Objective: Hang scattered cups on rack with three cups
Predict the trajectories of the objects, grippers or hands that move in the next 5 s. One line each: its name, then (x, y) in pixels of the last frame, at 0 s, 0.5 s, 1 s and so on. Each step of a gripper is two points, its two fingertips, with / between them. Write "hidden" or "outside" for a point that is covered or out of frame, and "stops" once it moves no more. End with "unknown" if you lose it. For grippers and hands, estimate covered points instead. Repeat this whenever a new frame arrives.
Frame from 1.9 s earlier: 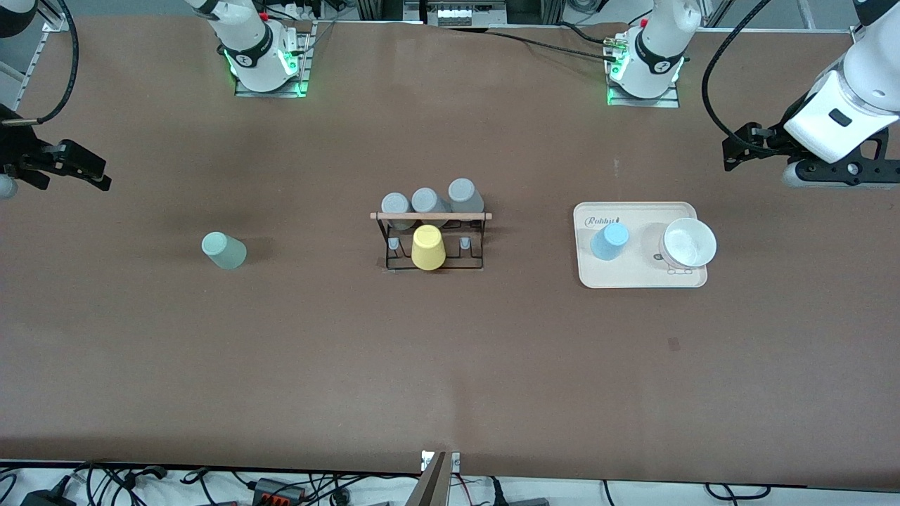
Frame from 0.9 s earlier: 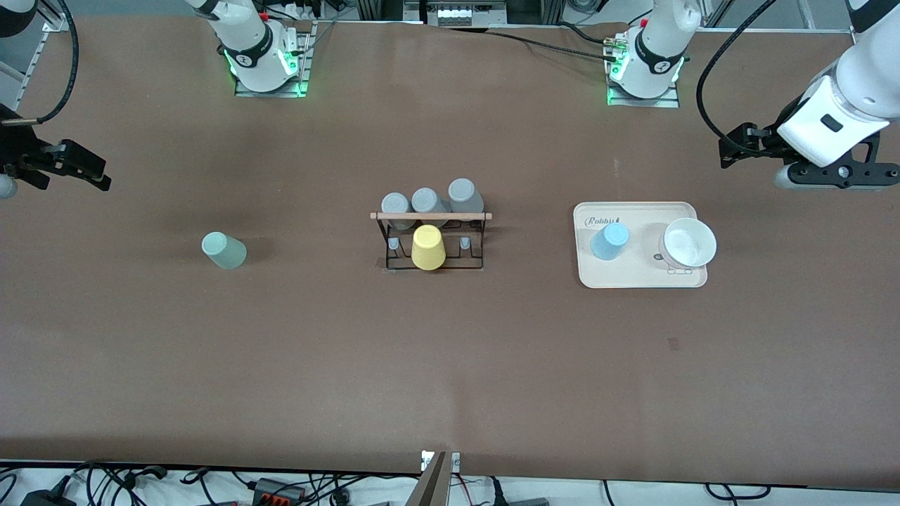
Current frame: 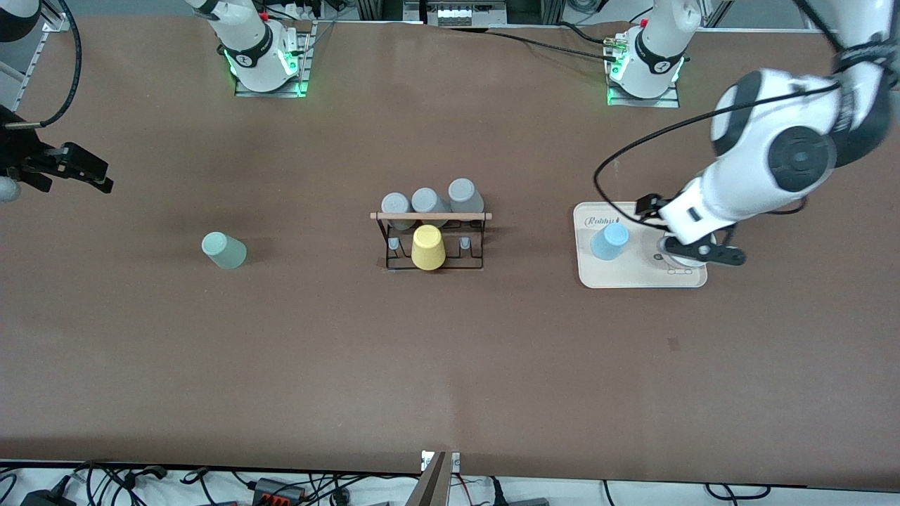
robot's left gripper: (645, 216)/(691, 224) (601, 223)/(640, 231) (594, 235)/(631, 242) (594, 238)/(630, 244) (598, 240)/(624, 245) (589, 239)/(619, 247) (488, 246)/(520, 252) (454, 241)/(484, 244) (448, 236)/(478, 239) stops
robot's right gripper: (51, 187)/(107, 188) (53, 188)/(109, 190) (53, 189)/(109, 190) (53, 189)/(109, 190) (53, 189)/(109, 190) (53, 189)/(109, 190) (53, 189)/(109, 190) (61, 191)/(115, 192) (91, 212)/(142, 212) (95, 213)/(146, 213) (98, 214)/(149, 214)

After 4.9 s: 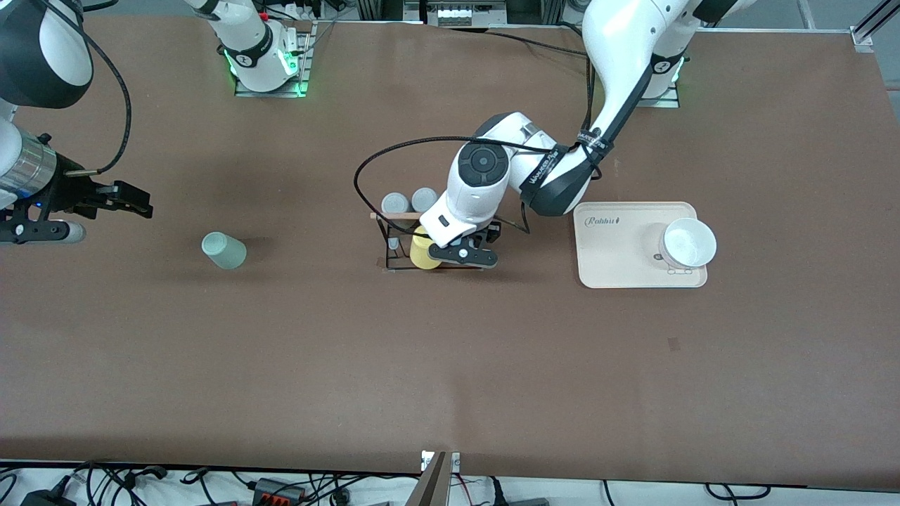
pale green cup: (224, 250) (224, 250) (224, 250) (224, 250) (224, 250) (224, 250) (224, 250) (224, 250) (222, 250) (211, 259) (239, 261)
robot's left gripper: (445, 237)/(473, 241) (447, 239)/(475, 243) (448, 239)/(476, 243) (443, 238)/(482, 244) (487, 242)/(533, 244) (617, 249)/(670, 247) (686, 211)/(742, 214) (706, 204)/(760, 214) (712, 195)/(768, 196) (746, 174)/(804, 175) (740, 173)/(798, 175)
robot's right gripper: (97, 214)/(148, 213) (124, 226)/(172, 224) (141, 235)/(187, 233) (167, 238)/(210, 237) (186, 245)/(226, 244) (189, 242)/(227, 243) (193, 244)/(230, 245) (195, 247)/(231, 248) (201, 246)/(233, 247) (195, 255)/(221, 255) (200, 258)/(231, 257)

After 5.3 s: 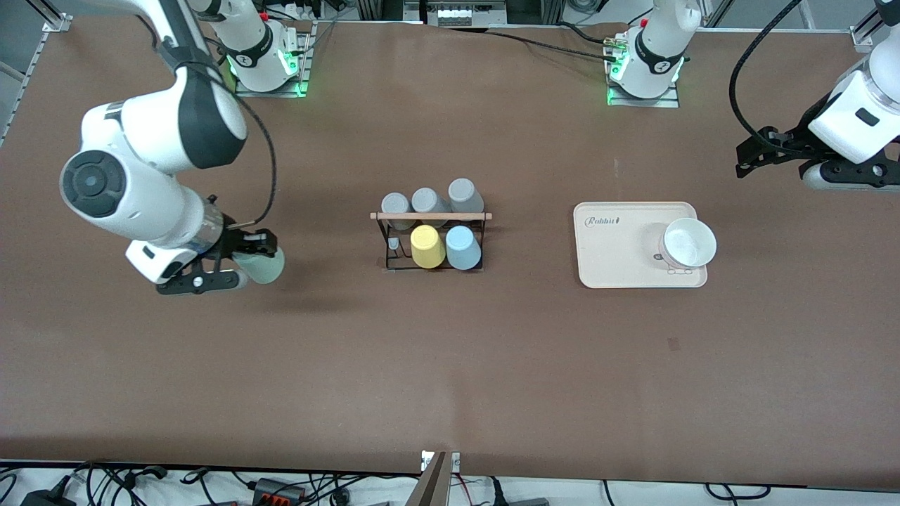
pale green cup: (259, 261) hidden hidden hidden hidden (391, 246) (393, 247) stops
robot's right gripper: (237, 256)/(269, 253) (301, 250)/(333, 242) (348, 243)/(379, 233) (360, 244)/(390, 233) (368, 240)/(397, 230) (369, 242)/(397, 232) (371, 245)/(399, 236) (373, 249)/(400, 239) (369, 249)/(410, 238) (306, 255)/(353, 250) (169, 272)/(220, 276)

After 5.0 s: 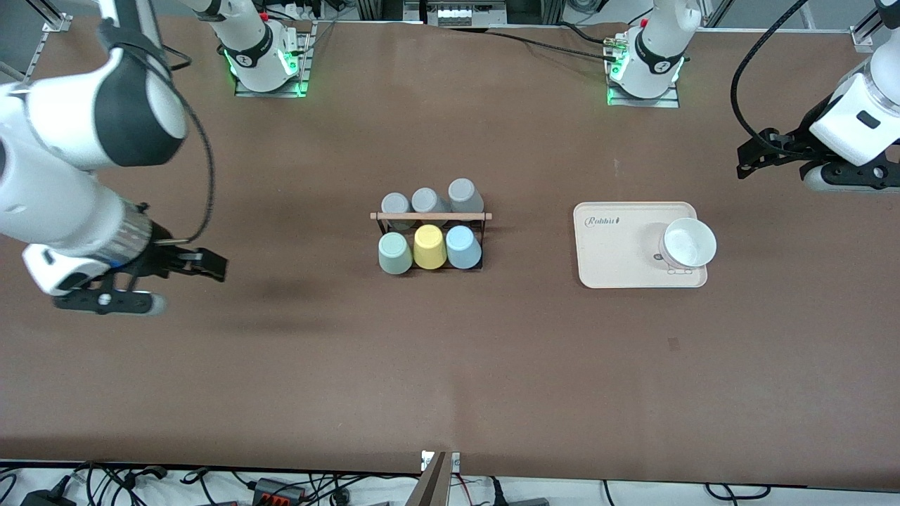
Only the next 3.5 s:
robot's right gripper: (169, 272)/(220, 276) (73, 260)/(125, 267) (11, 239)/(70, 243) (29, 217)/(86, 220) (44, 201)/(99, 203) (47, 197)/(102, 199) stops

